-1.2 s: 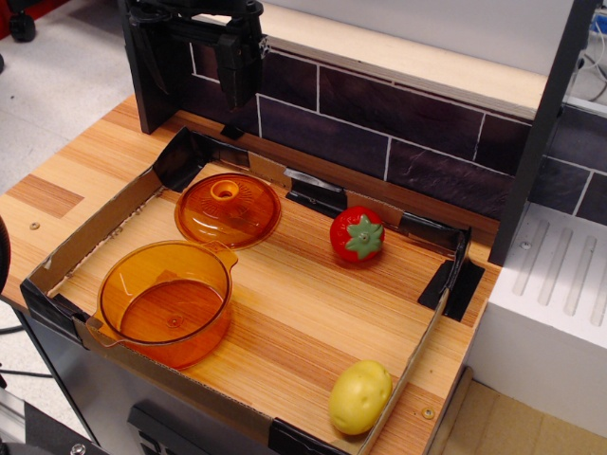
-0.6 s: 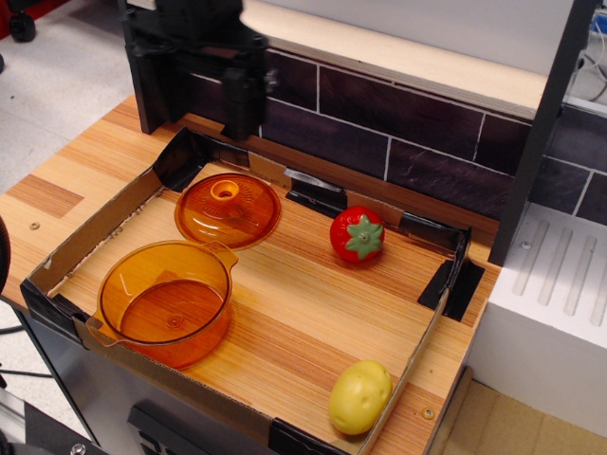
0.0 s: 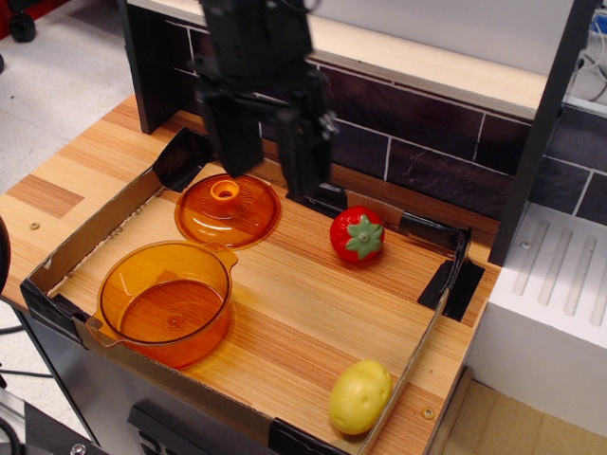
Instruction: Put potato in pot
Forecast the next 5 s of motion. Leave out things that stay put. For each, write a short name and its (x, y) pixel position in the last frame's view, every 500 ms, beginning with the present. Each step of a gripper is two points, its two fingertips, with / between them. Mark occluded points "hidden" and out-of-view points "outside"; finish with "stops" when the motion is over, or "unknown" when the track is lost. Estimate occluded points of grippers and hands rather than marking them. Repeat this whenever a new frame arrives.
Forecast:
yellow toy potato: (360, 397) (360, 397) (360, 397) (352, 391) (338, 382) (332, 374) (333, 368) (236, 266) (163, 216) (164, 250) (192, 288)
black robot gripper: (240, 173)/(303, 196) (260, 235)/(320, 264) (279, 285)/(338, 322) (293, 322)/(351, 366) (304, 347)/(363, 396) (311, 357)/(366, 404) (314, 355)/(364, 399) (217, 259)/(269, 289) (145, 213)/(196, 237) (129, 232)/(181, 261) (127, 245)/(182, 278)

